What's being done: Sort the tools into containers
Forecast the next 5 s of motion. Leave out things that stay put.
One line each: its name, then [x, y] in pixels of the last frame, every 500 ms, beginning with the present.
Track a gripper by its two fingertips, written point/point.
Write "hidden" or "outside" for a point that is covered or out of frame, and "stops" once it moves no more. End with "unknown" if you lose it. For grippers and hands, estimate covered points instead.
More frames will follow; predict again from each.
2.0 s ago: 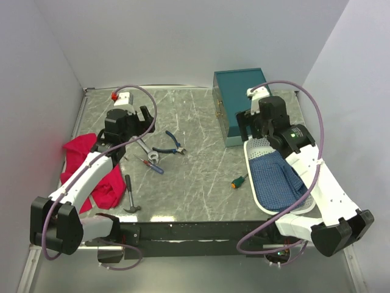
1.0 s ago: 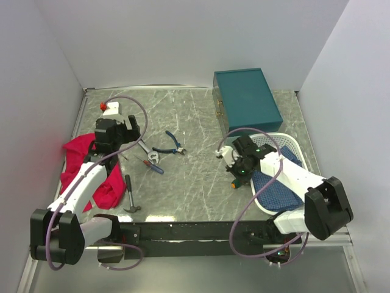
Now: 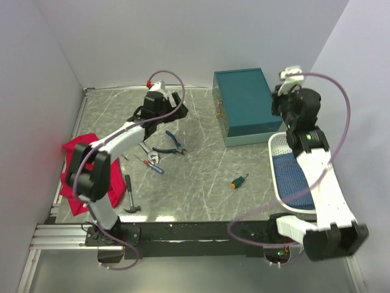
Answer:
teal drawer cabinet: [246, 107] [246, 107] [245, 107] [242, 108] [234, 114] [226, 121] [223, 124] stops
clear drawer with brass knob: [246, 103] [246, 103] [245, 103] [242, 104] [234, 109] [225, 118] [222, 119] [222, 120] [222, 120] [222, 120] [211, 120]
clear drawer with brass knob: [244, 114] [244, 114] [243, 114] [240, 115] [232, 120] [224, 127] [221, 129] stops
robot's left gripper: [171, 115]/[187, 110] [200, 123]/[200, 123] [215, 122]/[215, 122] [217, 127]/[217, 127] [207, 130]/[207, 130] [200, 144]/[200, 144] [171, 142]/[180, 148] [175, 125]/[178, 120] [187, 119]/[189, 113] [194, 120]/[194, 118] [181, 122]/[181, 119]
robot's right gripper: [273, 95]/[273, 95] [297, 99]/[297, 99] [274, 108]/[274, 108] [264, 113]/[264, 113] [256, 123]/[256, 123] [250, 131]/[250, 131] [252, 113]/[261, 114] [230, 106]/[241, 104] [227, 118]/[238, 115] [226, 121]/[236, 117] [226, 122]/[236, 118]

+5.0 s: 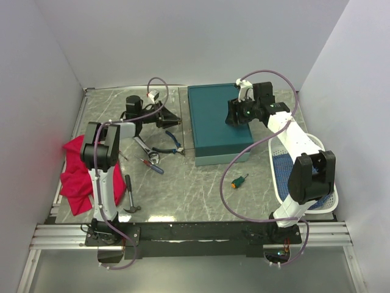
clear drawer with brass knob: [210, 120] [202, 120] [198, 120] stops
blue-handled pliers: [171, 145] [171, 145] [171, 145] [171, 145] [171, 145] [171, 145] [171, 145] [170, 143] [154, 117] [157, 88] [179, 85]
blue and red screwdriver: [151, 165] [151, 165] [151, 165] [151, 165] [151, 165] [151, 165] [151, 165] [151, 165] [145, 173] [142, 178] [141, 178]
silver open-end wrench: [145, 148] [145, 148] [145, 148] [145, 148] [145, 148] [145, 148] [145, 148] [145, 148] [141, 148] [138, 148] [137, 148]
robot's left gripper: [179, 122]/[180, 119] [169, 124]/[170, 121] [148, 127]/[155, 124] [139, 128]/[145, 136] [156, 134]/[157, 145] [161, 141]/[161, 150] [164, 145]/[164, 152] [162, 149]/[162, 151] [145, 133]/[145, 133] [155, 89]/[155, 89] [185, 92]/[185, 92]
robot's right gripper: [226, 122]/[236, 118] [226, 120]/[236, 116] [226, 120]/[236, 116] [227, 121]/[237, 115] [231, 125]/[242, 118] [232, 125]/[242, 119] stops

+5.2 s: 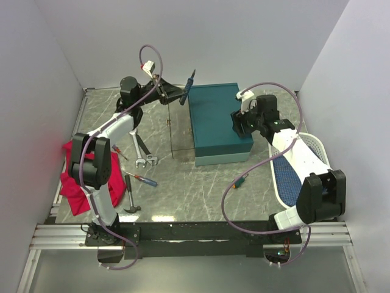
blue-handled pliers: [188, 87] [182, 104] [180, 114] [177, 110] [177, 110] [177, 110] [177, 110] [178, 110] [180, 109] [184, 109] [185, 114]
robot's left gripper: [186, 92]/[186, 91] [184, 98]/[184, 98] [181, 100]/[183, 84] [176, 87]/[179, 75] [164, 71]/[174, 72] [162, 86]/[169, 95] [163, 96]/[168, 104] [165, 100]/[168, 105] [166, 102]/[167, 103] [173, 100]/[174, 102] [176, 106]/[184, 116]

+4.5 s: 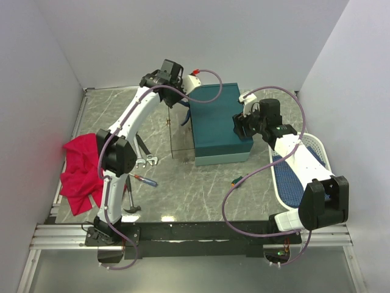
blue-handled pliers: [185, 109] [185, 114] [185, 120] stops
black-handled claw hammer: [130, 195] [130, 195] [130, 195] [130, 195] [130, 195] [130, 195] [130, 195] [130, 195] [130, 195] [130, 187] [135, 147]
robot's left gripper: [173, 101]/[174, 103] [177, 105]/[185, 116] [151, 83]/[167, 92] [127, 120]/[142, 124] [126, 160]/[132, 170] [136, 186]/[141, 193] [127, 185]/[134, 189] [124, 194]/[132, 198] [127, 195]/[133, 198] [125, 194]/[129, 194] [134, 147]/[134, 147]
robot's right gripper: [235, 130]/[246, 123] [235, 131]/[246, 123] [235, 131]/[246, 123] [242, 146]/[251, 135] [240, 148]/[250, 137] [240, 146]/[250, 136] [240, 146]/[249, 136] [240, 145]/[249, 135] stops

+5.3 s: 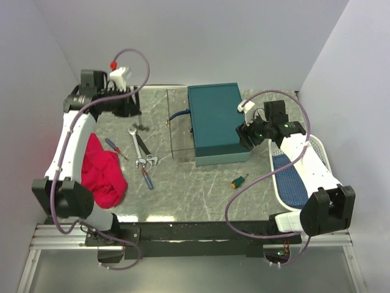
clear drawer with brass knob: [198, 120] [198, 120] [198, 120] [198, 120] [200, 119] [207, 119] [214, 118] [220, 118] stops
blue-handled pliers: [185, 120] [185, 120] [185, 120] [185, 120] [188, 120] [194, 119] hidden hidden hidden hidden hidden
black-handled claw hammer: [139, 110] [175, 104] [183, 120] [182, 128] [184, 127] [190, 127] hidden hidden hidden hidden hidden
robot's left gripper: [141, 113]/[141, 113] [177, 107]/[177, 107] [179, 122]/[183, 121] [169, 96]/[174, 96] [160, 109]/[160, 109] [178, 114]/[178, 114] [191, 113]/[191, 113] [176, 115]/[182, 114] [184, 137]/[187, 132] [190, 133]/[191, 128] [190, 133]/[191, 129]
robot's right gripper: [241, 143]/[250, 132] [240, 143]/[250, 133] [240, 142]/[250, 132] [235, 123]/[247, 115] [234, 108]/[234, 108] [231, 108]/[231, 108] [229, 108]/[229, 108] [227, 108]/[228, 108] [221, 111]/[233, 104] stops

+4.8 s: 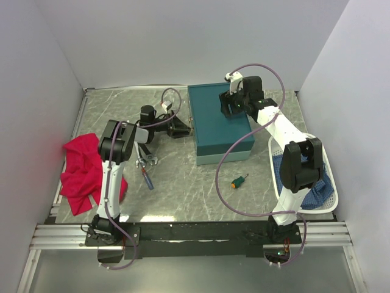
clear drawer with brass knob: [219, 130] [220, 130] [215, 130] [202, 131] [194, 131] stops
robot's left gripper: [190, 133]/[191, 130] [193, 134]/[194, 129] [189, 133]/[189, 132] [169, 135]/[171, 133] [155, 136]/[162, 133] [130, 129]/[141, 127] [132, 143]/[143, 142] [130, 144]/[139, 143] [120, 144]/[131, 143] [109, 148]/[122, 145] [117, 140]/[119, 140]
robot's right gripper: [221, 111]/[233, 104] [219, 112]/[231, 105] [217, 113]/[228, 105] [216, 112]/[226, 105] [215, 112]/[226, 104] [216, 114]/[227, 106] [216, 117]/[228, 109] [217, 120]/[229, 111] stops

